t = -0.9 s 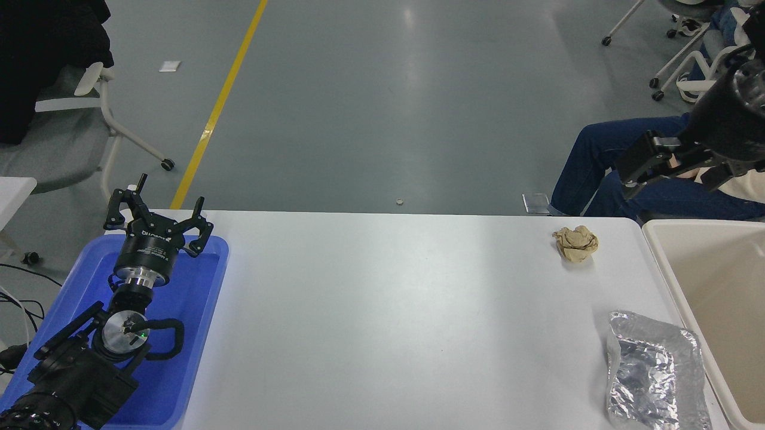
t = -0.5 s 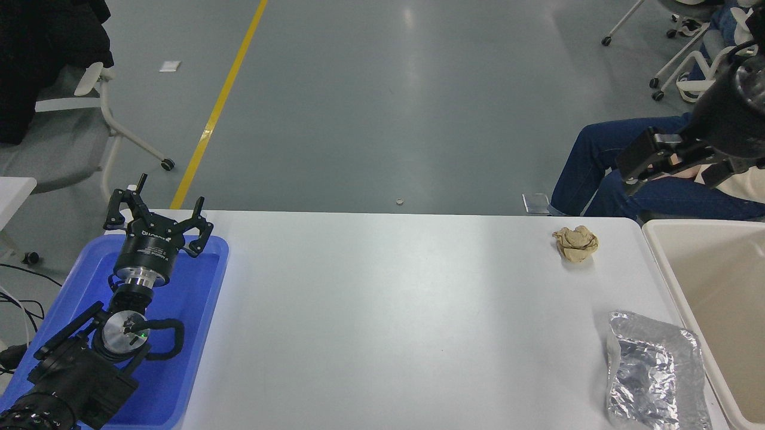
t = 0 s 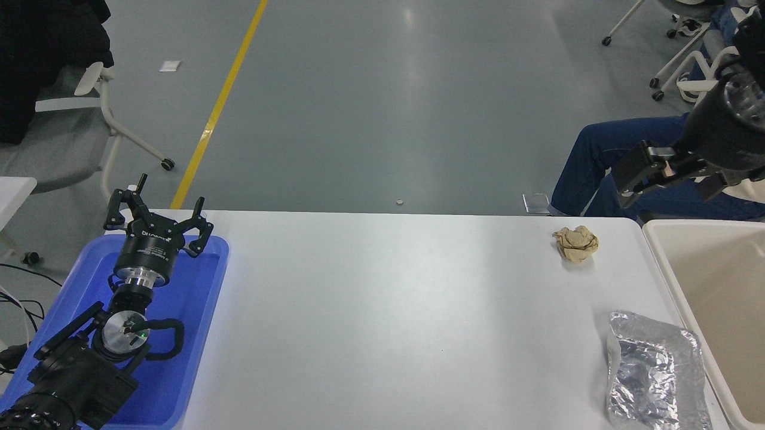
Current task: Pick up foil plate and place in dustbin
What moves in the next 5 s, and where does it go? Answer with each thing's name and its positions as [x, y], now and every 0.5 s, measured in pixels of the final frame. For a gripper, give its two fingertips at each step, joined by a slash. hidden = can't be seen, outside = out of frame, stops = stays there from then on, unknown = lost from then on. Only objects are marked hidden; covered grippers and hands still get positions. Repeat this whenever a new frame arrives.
robot's right gripper: [628, 198]/[703, 192] [630, 196]/[705, 190] [631, 201]/[706, 196] [670, 240]/[747, 244] [725, 295]/outside [710, 341]/outside [698, 377]/[758, 396] [679, 387]/[724, 404] [696, 404]/[696, 404] [687, 408]/[687, 408] [686, 399]/[686, 399]

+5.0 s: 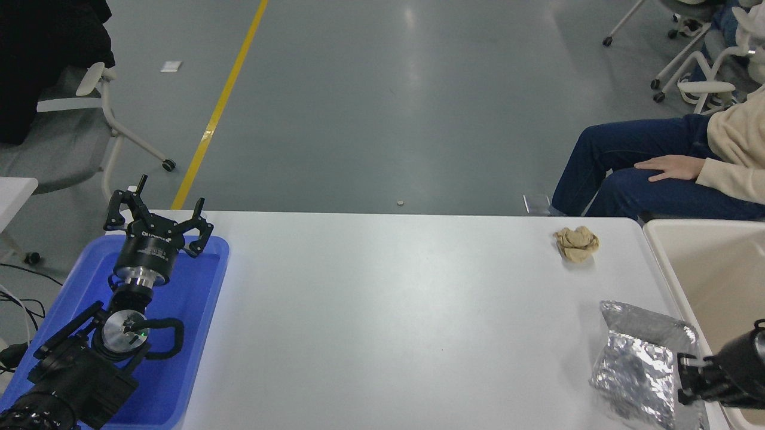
silver foil plate: [647, 367] [655, 324] [663, 228] [685, 186] [749, 207] [764, 263] [764, 289] [764, 301] [764, 310] [717, 357] hidden
robot's right gripper: [686, 398]/[686, 398] [695, 345]/[695, 345] [702, 233]/[702, 233] [720, 189]/[720, 189] outside outside outside outside outside outside outside

